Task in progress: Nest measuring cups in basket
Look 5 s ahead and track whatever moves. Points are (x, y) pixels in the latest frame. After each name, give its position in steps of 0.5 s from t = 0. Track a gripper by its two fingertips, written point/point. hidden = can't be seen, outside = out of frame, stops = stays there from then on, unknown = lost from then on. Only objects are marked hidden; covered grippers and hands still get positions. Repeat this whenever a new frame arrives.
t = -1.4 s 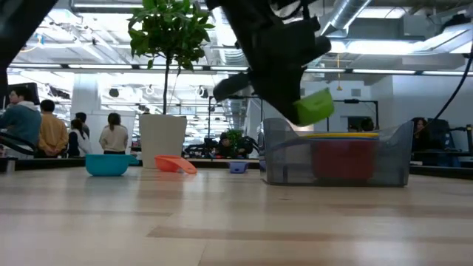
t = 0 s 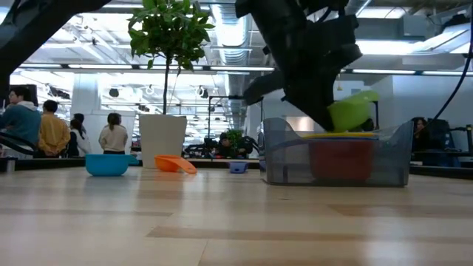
green measuring cup: (350, 112) (348, 118) (346, 123) (344, 129) (345, 135) (346, 142) (346, 144) (346, 144) (346, 144) (346, 144) (340, 144)
translucent gray basket: (336, 154) (336, 154) (336, 154) (336, 154) (334, 154) (332, 154) (331, 154) (331, 154) (331, 154) (331, 154) (327, 154)
robot's left gripper: (331, 128)/(331, 128) (328, 130)/(327, 131) (326, 131)/(325, 131) (327, 128)/(320, 133) (327, 117)/(321, 122) (341, 99)/(338, 103) (372, 81)/(373, 83) (431, 71)/(431, 71) (177, 120)/(177, 120) (87, 120)/(87, 120) (102, 114)/(102, 114)
robot's right gripper: outside outside outside outside outside outside outside outside outside/(467, 103) (421, 137)/(422, 137) (366, 160)/(369, 160)

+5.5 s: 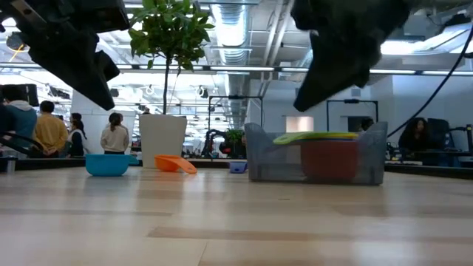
green measuring cup: (324, 145) (324, 145) (321, 145) (319, 145) (318, 145) (316, 146) (316, 146) (316, 146) (344, 146) (412, 143) (427, 143)
translucent gray basket: (316, 155) (316, 155) (313, 155) (311, 155) (308, 155) (305, 155) (305, 155) (305, 155) (336, 156) (386, 158) (396, 158)
red measuring cup: (327, 160) (327, 160) (325, 160) (323, 160) (321, 160) (320, 160) (320, 160) (320, 160) (349, 160) (419, 161) (435, 161)
yellow measuring cup: (327, 150) (327, 150) (325, 150) (323, 150) (321, 150) (320, 151) (320, 151) (320, 151) (348, 150) (418, 149) (433, 149)
dark blue measuring cup: (327, 155) (327, 155) (325, 155) (323, 155) (321, 155) (320, 155) (320, 155) (320, 155) (348, 155) (418, 155) (434, 155)
robot's left gripper: (111, 108)/(111, 108) (113, 105)/(113, 105) (116, 105)/(116, 105) (116, 105)/(116, 105) (116, 105)/(116, 105) (119, 102)/(119, 102) (119, 102)/(119, 102) (121, 102)/(121, 102) (121, 102)/(121, 102) (121, 102)/(121, 102) (126, 101)/(126, 101)
robot's right gripper: (292, 106)/(295, 108) (308, 125)/(309, 126) (290, 128)/(292, 128) (296, 126)/(296, 127) (275, 148)/(277, 148) (264, 131)/(267, 130) (310, 114)/(312, 113) (342, 128)/(344, 126) (387, 131)/(385, 129) outside (390, 82)/(388, 79)

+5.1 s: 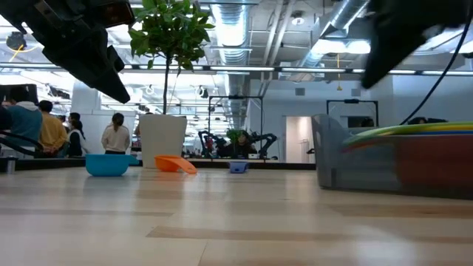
translucent gray basket: (396, 158) (393, 158) (390, 158) (383, 157) stops
robot's left gripper: (127, 101)/(127, 101) (129, 100)/(129, 100) (130, 99)/(130, 99) (131, 98)/(131, 98) (133, 98)/(133, 98) (135, 97)/(135, 97) (135, 97)/(135, 97) (135, 97)/(135, 97) (135, 97)/(135, 97) (135, 97)/(135, 97) (156, 91)/(156, 91)
robot's right gripper: (364, 90)/(363, 87) (326, 122)/(325, 121) (317, 139)/(315, 138) (305, 124)/(302, 125) (341, 67)/(336, 71) (405, 120)/(394, 121) (397, 132)/(388, 132) (397, 132)/(389, 131) (467, 130)/(453, 129) outside (389, 42)/(382, 42)

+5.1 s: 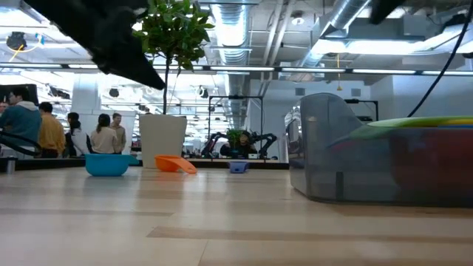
teal measuring cup: (109, 165) (109, 165) (109, 165) (113, 165) (119, 165) (154, 136) (273, 94) (392, 79) (418, 75) (438, 92) (439, 106)
robot's left gripper: (164, 88)/(164, 88) (160, 123)/(160, 123) (115, 135)/(121, 133) (89, 150)/(98, 151) (101, 177)/(109, 181) (134, 161)/(134, 161) (267, 103)/(267, 103) (392, 90)/(392, 90) (412, 87)/(412, 87) (436, 105)/(436, 105) (434, 108)/(438, 107)
robot's right gripper: (369, 30)/(367, 29) (377, 89)/(381, 89) (374, 98)/(378, 98) (377, 102)/(381, 102) (378, 102)/(381, 102) (379, 103)/(383, 102) (400, 110)/(404, 109) (424, 96)/(428, 95) (414, 56)/(416, 57) (418, 53)/(419, 55) (418, 54)/(419, 55)

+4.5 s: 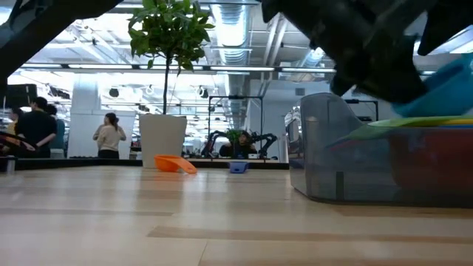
teal measuring cup: (438, 92) (439, 106) (440, 120) (441, 129) (441, 129) (441, 129) (437, 124) (433, 120) stops
robot's left gripper: (436, 105)/(436, 105) (434, 108)/(438, 107) (410, 109)/(419, 107) (277, 77)/(280, 76) (150, 116)/(150, 118) (149, 102)/(149, 102) (160, 101)/(160, 101) (161, 102)/(161, 102) (167, 99)/(167, 99) stops
robot's right gripper: (418, 53)/(419, 55) (418, 54)/(419, 55) (428, 56)/(429, 57) (432, 59)/(432, 60) (436, 88)/(436, 87) (429, 103)/(429, 103) (448, 137)/(448, 137) outside outside outside outside

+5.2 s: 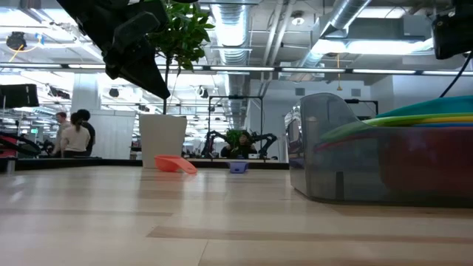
green measuring cup: (420, 139) (420, 139) (420, 139) (420, 139) (417, 139) (414, 139) (414, 139) (414, 139) (390, 140) (390, 140) (386, 141)
teal measuring cup: (433, 120) (433, 123) (433, 127) (433, 130) (427, 130) (420, 131) (418, 131) (418, 131) (386, 134) stops
red measuring cup: (426, 162) (426, 162) (426, 162) (426, 162) (424, 162) (422, 162) (421, 162) (421, 162) (397, 160) stops
yellow measuring cup: (426, 146) (426, 146) (426, 146) (426, 146) (423, 146) (421, 146) (421, 146) (421, 146) (395, 146) (395, 146) (391, 148)
dark blue measuring cup: (426, 154) (426, 154) (426, 154) (426, 154) (424, 154) (422, 154) (421, 154) (421, 154) (396, 154) (396, 154) (392, 154)
robot's left gripper: (168, 98)/(168, 98) (169, 96)/(169, 96) (169, 96)/(169, 96) (169, 96)/(169, 96) (169, 97)/(169, 97) (162, 109)/(162, 109) (160, 120)/(160, 120) (167, 110)/(167, 110) (169, 109)/(169, 109) stops
robot's right gripper: outside outside outside outside outside outside (466, 82)/(463, 83) (467, 142)/(463, 143) (345, 126)/(345, 125) (365, 134)/(363, 134) (314, 117)/(314, 117)

